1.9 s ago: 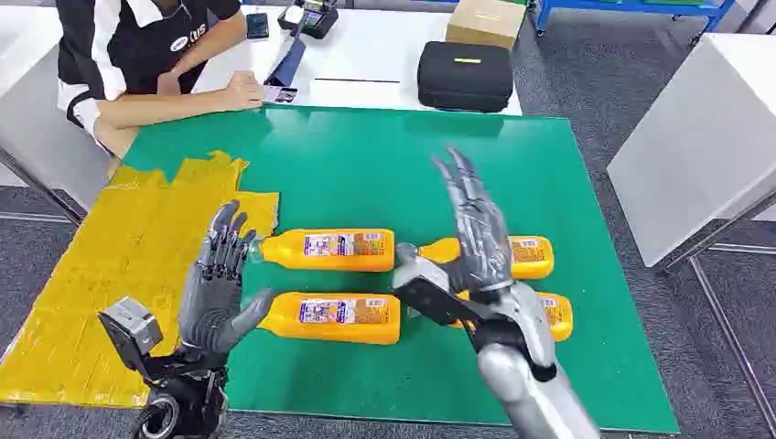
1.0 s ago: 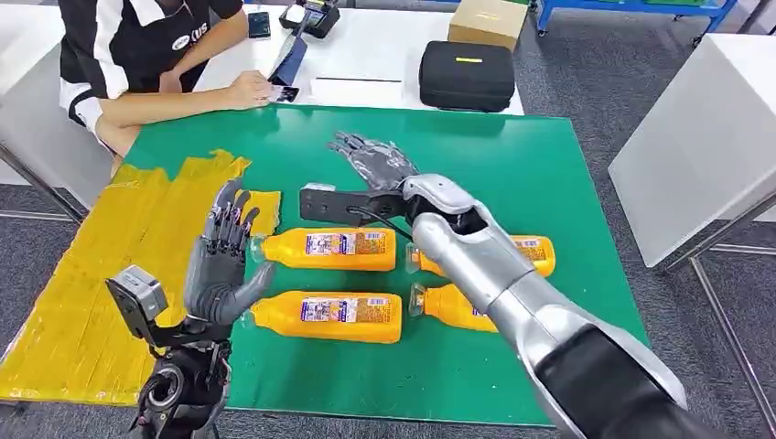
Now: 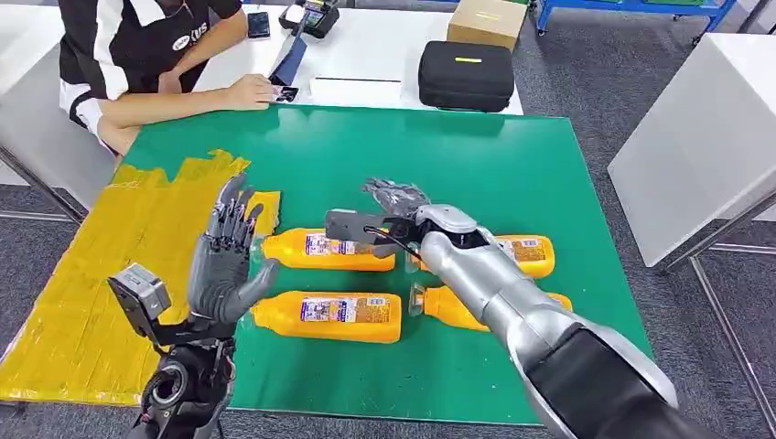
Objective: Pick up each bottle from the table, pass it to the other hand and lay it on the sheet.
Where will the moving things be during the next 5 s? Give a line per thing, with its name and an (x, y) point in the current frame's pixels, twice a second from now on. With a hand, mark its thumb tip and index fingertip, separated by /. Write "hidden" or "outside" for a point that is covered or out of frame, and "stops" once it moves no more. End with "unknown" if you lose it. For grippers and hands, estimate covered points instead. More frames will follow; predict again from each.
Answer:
orange bottle: (329, 249) (329, 249) (329, 249) (329, 249) (328, 250) (325, 258) (322, 267) (321, 270) (322, 264) (305, 264) (292, 264)
orange bottle: (326, 317) (326, 317) (326, 320) (325, 325) (325, 326) (325, 329) stops
left robot hand: (276, 262)/(242, 177) (277, 266)/(246, 178) (278, 272)/(247, 181) (278, 278)/(248, 186) (280, 281)/(251, 189) (280, 281)/(250, 188) (280, 280)/(250, 187) (280, 281)/(251, 188) (281, 283)/(254, 192) (281, 287)/(255, 198) (283, 289)/(258, 204)
right robot hand: (378, 252)/(363, 187) (377, 274)/(363, 209) (377, 289)/(363, 225) (380, 297)/(362, 233) (379, 299)/(362, 235) (376, 303)/(365, 244) (373, 307)/(369, 253) (369, 307)/(371, 252) (363, 300)/(370, 235) (349, 291)/(348, 223) (339, 283)/(332, 213)
human hand on the left: (262, 78)/(280, 91) (262, 78)/(279, 91) (262, 78)/(279, 91) (262, 79)/(279, 91) (262, 79)/(279, 91) (261, 79)/(277, 91) (260, 79)/(276, 92) (258, 79)/(272, 93) (254, 79)/(264, 96) (255, 80)/(265, 99) (255, 81)/(270, 93)

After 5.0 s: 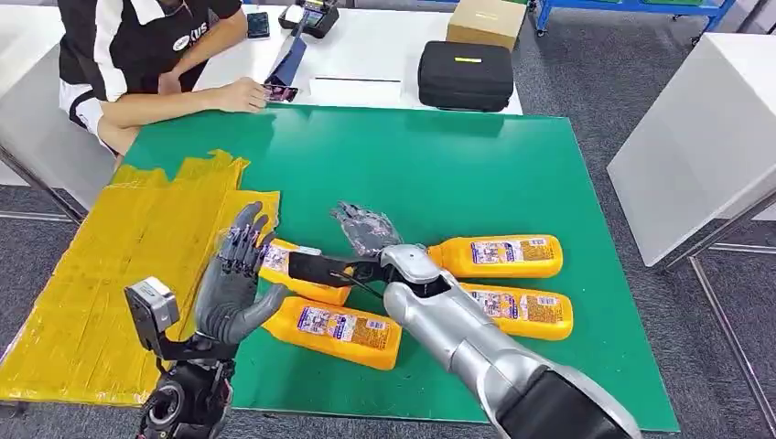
orange bottle: (292, 264) (306, 260) (317, 258) (324, 262) (331, 265) (334, 265) (336, 262) (337, 261) (359, 200) (383, 136) (373, 168)
left robot hand: (283, 289)/(258, 204) (284, 285)/(261, 201) (286, 281)/(264, 198) (290, 278)/(269, 196) (294, 275)/(274, 194) (298, 275)/(278, 194) (299, 276)/(279, 194) (299, 276)/(279, 194) (292, 287)/(268, 205) (285, 298)/(256, 216) (285, 297)/(263, 212)
right robot hand: (339, 283)/(332, 213) (342, 285)/(337, 213) (346, 289)/(343, 218) (353, 296)/(353, 230) (361, 303)/(363, 243) (365, 305)/(369, 247) (366, 302)/(368, 250) (366, 301)/(368, 252) (370, 260)/(393, 211) (373, 217)/(418, 166) (362, 257)/(407, 205)
human hand on the left: (255, 81)/(270, 93) (247, 165)/(247, 188) (246, 211)/(235, 242) (254, 203)/(241, 234) (262, 194)/(246, 226) (254, 132)/(254, 151) (241, 95)/(253, 104) stops

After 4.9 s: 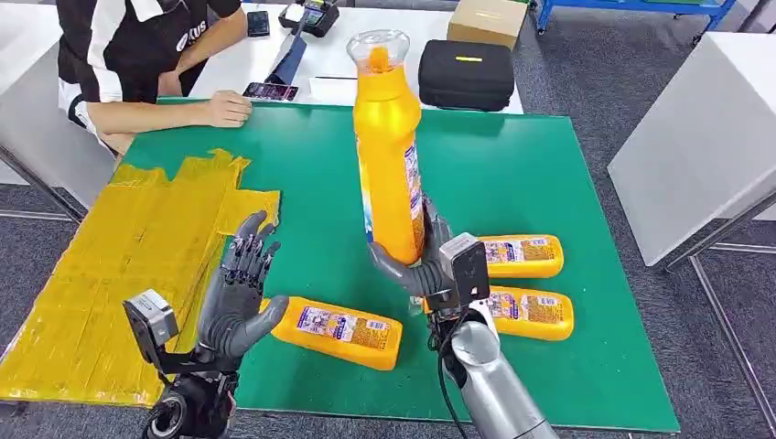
orange bottle: (389, 155) (307, 217) (279, 243) (261, 259) (252, 260) (238, 258) (218, 253) (200, 239) (207, 235) (219, 235) (217, 237)
left robot hand: (284, 300)/(263, 213) (289, 287)/(261, 204) (289, 284)/(269, 195) (289, 282)/(276, 191) (284, 283)/(276, 206) (267, 272)/(258, 222) (245, 262)/(232, 219) (247, 252)/(184, 217) (238, 253)/(193, 213) (224, 257)/(217, 209) (214, 260)/(223, 207)
right robot hand: (372, 247)/(422, 199) (319, 297)/(348, 232) (302, 324)/(325, 251) (294, 339)/(312, 261) (294, 339)/(311, 261) (301, 338)/(320, 251) (369, 310)/(411, 214) (423, 296)/(469, 187) (434, 299)/(475, 179) (436, 305)/(471, 176) (436, 304)/(471, 171)

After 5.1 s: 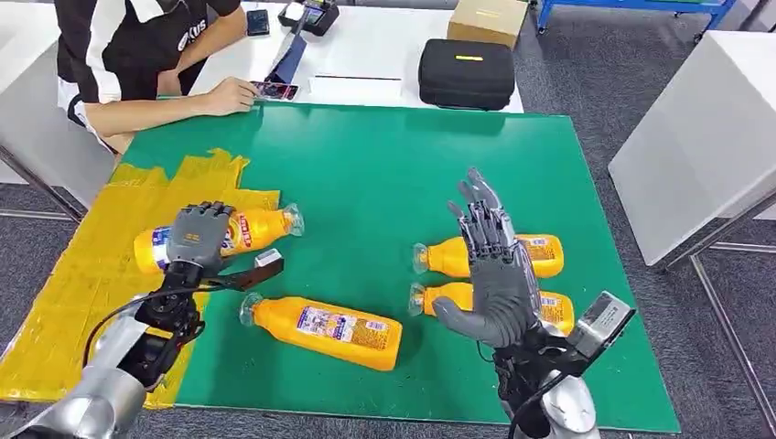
orange bottle: (215, 238) (154, 255) (144, 249) (144, 251) (145, 252) (147, 252) (148, 252) (148, 252) (155, 235) (184, 189) (229, 125)
orange bottle: (327, 331) (327, 331) (327, 331) (327, 331) (327, 331) (327, 331) (327, 331) (320, 324) (319, 318) (322, 309) (329, 299)
left robot hand: (212, 261)/(222, 207) (170, 272)/(173, 225) (165, 270)/(166, 216) (165, 274)/(154, 214) (184, 266)/(168, 206) (209, 253)/(189, 196) (229, 244)/(209, 187) (233, 263)/(223, 179) (241, 275)/(231, 177) (245, 280)/(232, 179) (246, 281)/(228, 186)
right robot hand: (436, 303)/(472, 170) (433, 304)/(469, 180) (424, 308)/(459, 188) (410, 312)/(444, 196) (390, 322)/(412, 222) (368, 334)/(376, 251) (346, 347)/(344, 280) (331, 352)/(329, 289) (328, 348)/(325, 295) (332, 343)/(332, 292) (341, 336)/(345, 284)
human hand on the left: (245, 82)/(261, 92) (244, 83)/(259, 94) (244, 84)/(259, 96) (245, 84)/(260, 97) (233, 64)/(239, 67) (218, 39)/(211, 30) (206, 19)/(188, 0) (222, 67)/(238, 79) (179, 178)/(210, 178) (184, 186)/(215, 184) (221, 125)/(241, 127)

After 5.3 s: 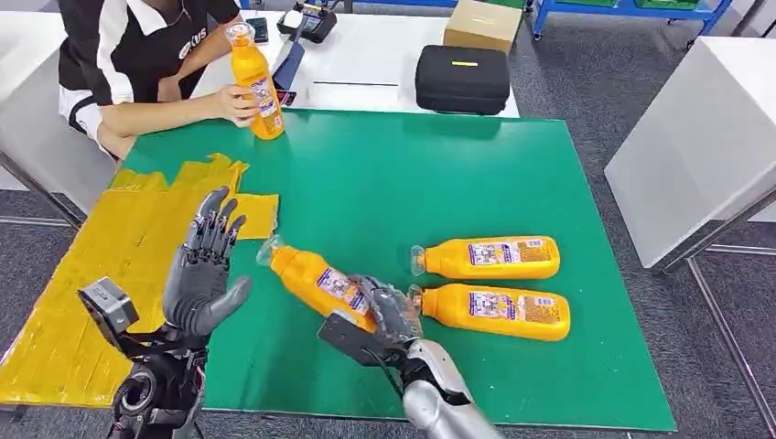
orange bottle: (332, 292) (374, 253) (426, 233) (393, 241) (325, 261) (306, 270) (301, 275) (302, 275) (304, 274) (244, 249) (180, 238)
left robot hand: (246, 281)/(226, 189) (263, 272)/(242, 193) (292, 261)/(276, 200) (297, 261)/(287, 203) (291, 259)/(276, 207) (289, 256)/(280, 204) (289, 253)/(288, 201) (290, 244)/(284, 207) (291, 233)/(278, 215) (246, 209)/(226, 199) (229, 228)/(216, 194)
right robot hand: (346, 332)/(353, 279) (380, 298)/(399, 250) (413, 276)/(452, 234) (385, 285)/(417, 237) (339, 313)/(353, 253) (326, 323)/(335, 261) (323, 328)/(330, 266) (321, 325)/(331, 256) (319, 320)/(335, 243) (359, 280)/(421, 194) (420, 253)/(493, 171)
human hand on the left: (244, 89)/(257, 92) (240, 85)/(252, 89) (239, 85)/(251, 89) (234, 82)/(243, 88) (232, 82)/(240, 89) (234, 83)/(243, 90) (236, 84)/(248, 91) (239, 85)/(251, 91) (241, 86)/(253, 92) (239, 87)/(251, 93) (236, 84)/(245, 93)

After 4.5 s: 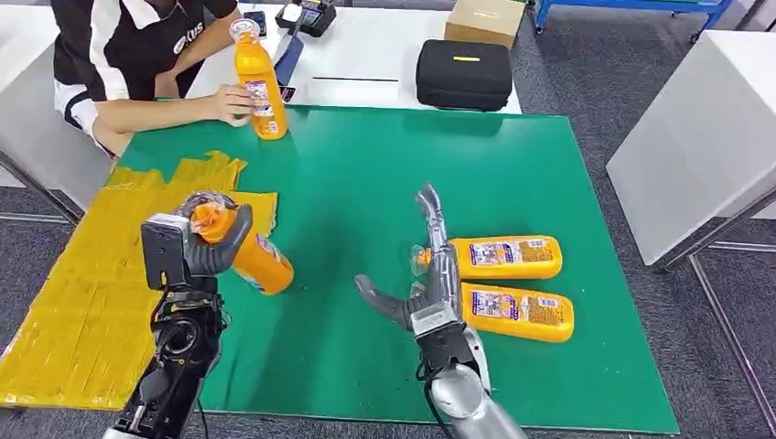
orange bottle: (244, 249) (180, 238) (164, 239) (191, 253) (184, 252) (186, 241) (183, 245) (180, 249) (178, 251) (200, 185) (221, 119)
left robot hand: (246, 209)/(226, 199) (229, 228)/(216, 194) (234, 258)/(235, 213) (252, 287)/(266, 247) (248, 286)/(253, 238) (254, 276)/(244, 215) (265, 262)/(234, 196) (276, 247)/(223, 178) (278, 235)/(213, 166) (267, 234)/(192, 161) (256, 233)/(170, 155)
right robot hand: (359, 280)/(421, 194) (420, 253)/(493, 171) (462, 237)/(542, 158) (468, 240)/(546, 160) (459, 244)/(538, 161) (451, 248)/(529, 162) (468, 256)/(524, 170) (486, 263)/(518, 179) (501, 269)/(519, 186) (507, 255)/(519, 184) (514, 242)/(519, 182)
human hand on the left: (239, 87)/(251, 93) (236, 84)/(245, 93) (235, 84)/(242, 93) (236, 87)/(243, 95) (236, 89)/(245, 96) (234, 89)/(243, 99) (229, 93)/(241, 107) (225, 97)/(239, 115) (201, 166)/(223, 166) (210, 142)/(230, 151) (218, 119)/(237, 136)

